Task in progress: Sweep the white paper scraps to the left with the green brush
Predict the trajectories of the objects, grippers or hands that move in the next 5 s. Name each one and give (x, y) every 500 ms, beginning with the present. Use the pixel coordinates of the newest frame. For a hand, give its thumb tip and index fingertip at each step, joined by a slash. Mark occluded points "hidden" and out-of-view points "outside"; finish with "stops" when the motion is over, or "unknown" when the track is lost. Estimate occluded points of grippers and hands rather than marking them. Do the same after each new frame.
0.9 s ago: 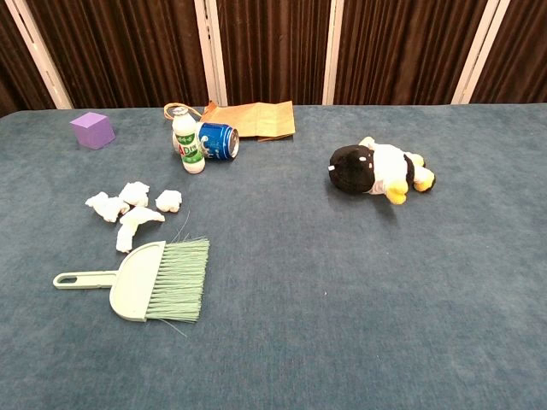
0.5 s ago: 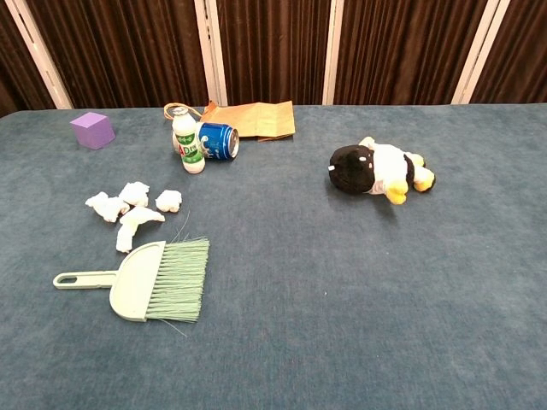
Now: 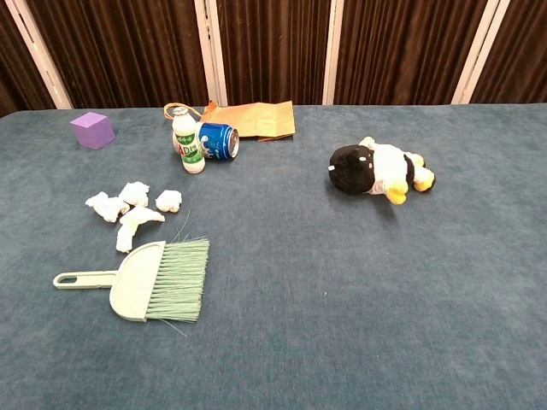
green brush: (144, 280) (144, 280) (144, 280) (144, 280) (146, 280) (166, 251) (189, 211) (146, 204) (27, 139) (83, 163) (146, 200)
crumpled white paper scrap: (108, 206) (108, 206) (108, 206) (108, 206) (108, 206) (108, 206) (108, 206) (108, 206) (97, 204) (87, 208) (85, 209)
crumpled white paper wad: (134, 194) (134, 194) (134, 194) (134, 194) (134, 194) (134, 194) (134, 194) (132, 194) (65, 200) (51, 202) (52, 202)
small white paper ball: (168, 201) (168, 201) (168, 201) (168, 201) (168, 201) (168, 201) (168, 201) (159, 202) (148, 203) stops
long white paper scrap: (136, 225) (136, 225) (136, 225) (136, 225) (136, 225) (136, 225) (136, 225) (128, 223) (35, 211) (16, 218) (18, 222)
robot hand with orange fingertips: outside outside (77, 277)/(89, 258) (85, 286)/(95, 266) (92, 288)/(100, 269) (105, 241)/(114, 224) (134, 189)/(143, 175) (95, 185)/(102, 172) outside (73, 165)/(81, 152) (100, 182)/(105, 170)

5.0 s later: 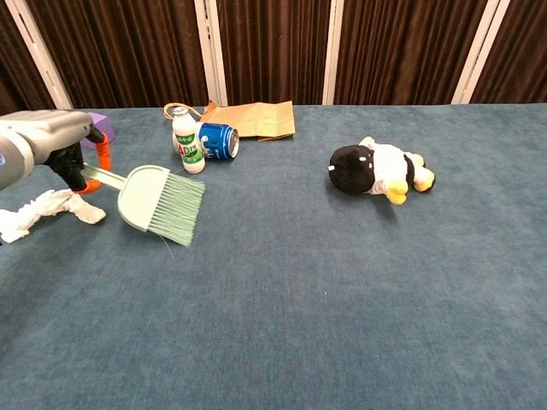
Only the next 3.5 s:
green brush: (146, 200) (31, 173) (2, 112) (75, 215) (0, 186) (0, 120) (76, 229) (122, 294)
crumpled white paper scrap: (85, 209) (77, 212) (88, 211) (88, 211) (62, 206) (116, 217) stops
crumpled white paper wad: (52, 202) (52, 202) (52, 202) (52, 202) (26, 194) (19, 192) stops
small white paper ball: (146, 203) (108, 191) (97, 180) stops
long white paper scrap: (18, 222) (18, 222) (19, 223) (19, 223) (0, 213) hidden hidden hidden
robot hand with orange fingertips: (100, 182)/(105, 170) outside outside (19, 197)/(28, 184) outside outside outside (65, 300)/(102, 236)

